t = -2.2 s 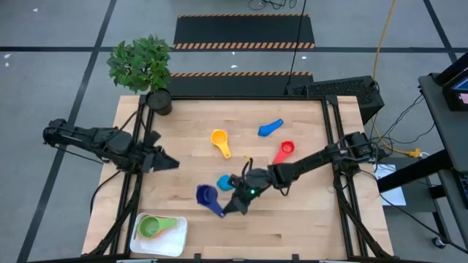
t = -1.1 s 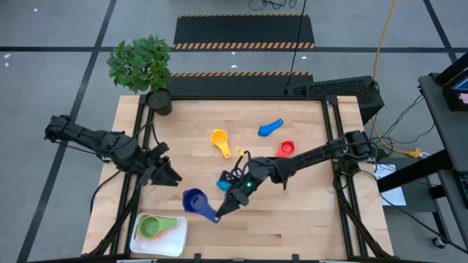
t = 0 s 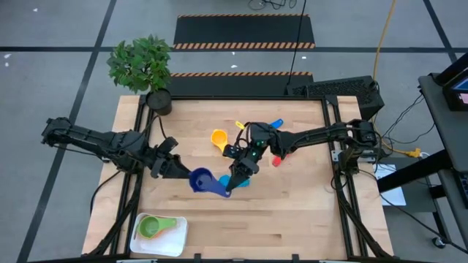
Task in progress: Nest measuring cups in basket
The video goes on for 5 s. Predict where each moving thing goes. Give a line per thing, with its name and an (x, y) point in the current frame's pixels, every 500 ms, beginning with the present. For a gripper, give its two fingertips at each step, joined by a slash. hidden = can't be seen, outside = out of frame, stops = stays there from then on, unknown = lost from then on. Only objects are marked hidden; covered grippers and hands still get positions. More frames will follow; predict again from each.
navy blue measuring cup: (208, 183) (207, 186) (206, 188) (204, 189) (191, 181) (178, 193) (167, 216) (155, 231) stops
robot's left gripper: (193, 175)/(190, 178) (191, 177)/(191, 178) (189, 182)/(188, 183) (185, 187)/(185, 187) (171, 179)/(171, 179) (160, 193)/(160, 193) (151, 213)/(151, 213) (137, 231)/(137, 231) (137, 228)/(137, 228) (132, 227)/(132, 227) (133, 225)/(132, 227)
robot's right gripper: (227, 192)/(227, 192) (228, 193)/(228, 193) (226, 192)/(226, 192) (222, 189)/(222, 189) (223, 177)/(222, 176) (233, 155)/(233, 153) (238, 155)/(238, 151) (241, 151)/(240, 147) (232, 151)/(231, 148) (227, 168)/(226, 166) (227, 168)/(227, 165)

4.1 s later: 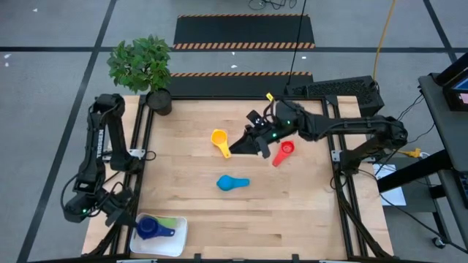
navy blue measuring cup: (154, 229) (153, 230) (152, 231) (151, 232) (151, 232) (151, 232) (152, 232) (159, 225) (164, 220) hidden (165, 217)
white plastic basket: (159, 235) (159, 235) (159, 235) (159, 235) (159, 235) (159, 235) (159, 234) (162, 230) (163, 228) stops
green measuring cup: (155, 226) (155, 226) (155, 226) (155, 226) (155, 226) (155, 226) (156, 225) (162, 221) (165, 218) hidden hidden
robot's left gripper: (136, 227)/(136, 227) (132, 227)/(131, 228) (134, 224)/(133, 227) (130, 230)/(129, 234) (135, 238)/(133, 241) (149, 243)/(146, 247) (149, 246)/(148, 248) (164, 239)/(164, 240) (176, 229)/(176, 230) (180, 221)/(180, 221) (178, 224)/(178, 224)
robot's right gripper: (230, 153)/(229, 151) (227, 171)/(227, 168) (227, 166)/(227, 163) (226, 161)/(226, 158) (227, 170)/(227, 166) (229, 178)/(229, 174) (230, 180)/(229, 176) (229, 179)/(229, 175) (229, 178)/(229, 174) (228, 172)/(228, 168) (228, 166)/(229, 163)

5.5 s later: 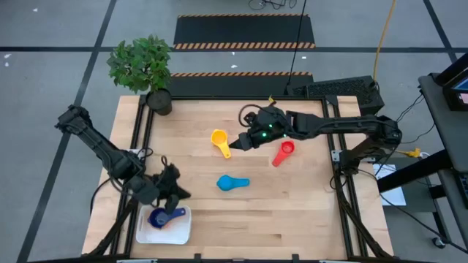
yellow measuring cup: (221, 142) (221, 142) (221, 142) (221, 142) (220, 142) (221, 144) (219, 149) (221, 168) (221, 175) (220, 178) (220, 181)
robot's left gripper: (190, 196)/(190, 197) (200, 168)/(201, 169) (203, 164)/(203, 165) (202, 169)/(203, 169) (190, 164)/(191, 165) (178, 158)/(178, 158) (177, 158)/(177, 158) (170, 162)/(170, 163) (164, 165)/(165, 166) (162, 168)/(163, 169) (164, 163)/(165, 164)
robot's right gripper: (228, 149)/(232, 147) (219, 147)/(224, 145) (220, 161)/(226, 159) (225, 157)/(232, 156) (219, 155)/(226, 154) (218, 155)/(221, 154) (213, 164)/(213, 164) (214, 181)/(214, 181) (214, 199)/(214, 199) (217, 208)/(217, 208) (221, 201)/(221, 201)

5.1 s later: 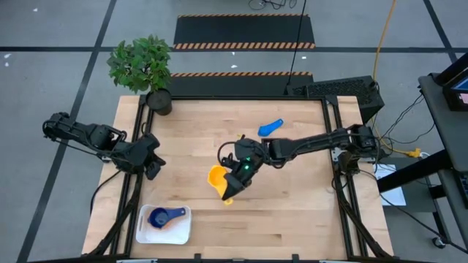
yellow measuring cup: (219, 182) (221, 169) (222, 164) (220, 171) (219, 178) (218, 184) (218, 188) (217, 187) (217, 184) stops
robot's left gripper: (165, 163)/(165, 163) (175, 159)/(176, 160) (185, 144)/(187, 145) (199, 145)/(200, 143) (203, 147)/(203, 149) (210, 162)/(210, 165) (209, 169)/(208, 172) (210, 170)/(208, 172) (210, 168)/(209, 171) stops
robot's right gripper: (222, 200)/(222, 200) (225, 184)/(225, 184) (229, 178)/(229, 178) (227, 179)/(227, 179) (226, 196)/(226, 196) (225, 209)/(225, 209) (223, 208)/(223, 208) (222, 206)/(222, 206) (221, 201)/(221, 201) (221, 200)/(221, 200) (219, 198)/(220, 196)

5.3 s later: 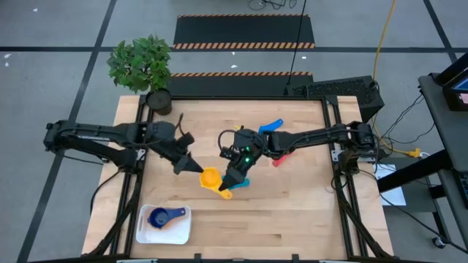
yellow measuring cup: (215, 182) (205, 179) (193, 188) (176, 214) (164, 202) (158, 218) (164, 220) stops
robot's left gripper: (202, 171)/(202, 171) (189, 167)/(189, 167) (180, 182)/(180, 182) (161, 209)/(161, 209) (150, 197)/(150, 197) (147, 211)/(147, 211) (152, 213)/(152, 213) (150, 215)/(150, 216) (142, 219)/(143, 221) (138, 221)/(138, 223) (148, 218)/(147, 219)
robot's right gripper: (219, 191)/(220, 188) (222, 174)/(222, 172) (223, 164)/(222, 163) (223, 163)/(222, 162) (221, 163)/(221, 162) (219, 173)/(219, 171) (219, 173)/(220, 171) (219, 173)/(220, 171) (219, 173)/(220, 171) (213, 175)/(214, 174) (205, 185)/(208, 183)

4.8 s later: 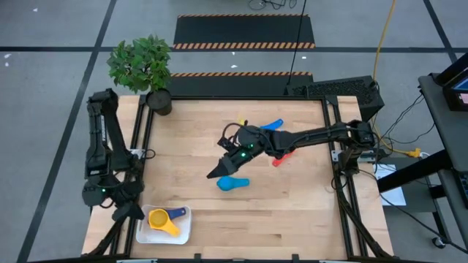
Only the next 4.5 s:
navy blue measuring cup: (165, 217) (165, 217) (165, 217) (165, 217) (163, 217) (162, 217) (165, 212) (169, 204) (173, 196) (171, 187)
yellow measuring cup: (163, 221) (163, 221) (164, 221) (164, 221) (162, 221) (161, 221) (163, 216) (167, 207) (172, 199) (172, 189)
white plastic basket: (164, 224) (164, 224) (164, 224) (164, 224) (164, 224) (164, 224) (166, 220) (170, 212) (173, 204) (173, 194)
robot's left gripper: (143, 218)/(143, 220) (160, 211)/(159, 212) (152, 210)/(152, 211) (151, 223)/(151, 223) (153, 225)/(153, 225) (156, 236)/(156, 236) (167, 235)/(167, 235) (177, 224)/(177, 225) (184, 214)/(184, 214) (189, 202)/(189, 202)
robot's right gripper: (207, 179)/(209, 178) (204, 193)/(207, 190) (204, 196)/(207, 193) (204, 196)/(207, 193) (205, 200)/(208, 197) stops

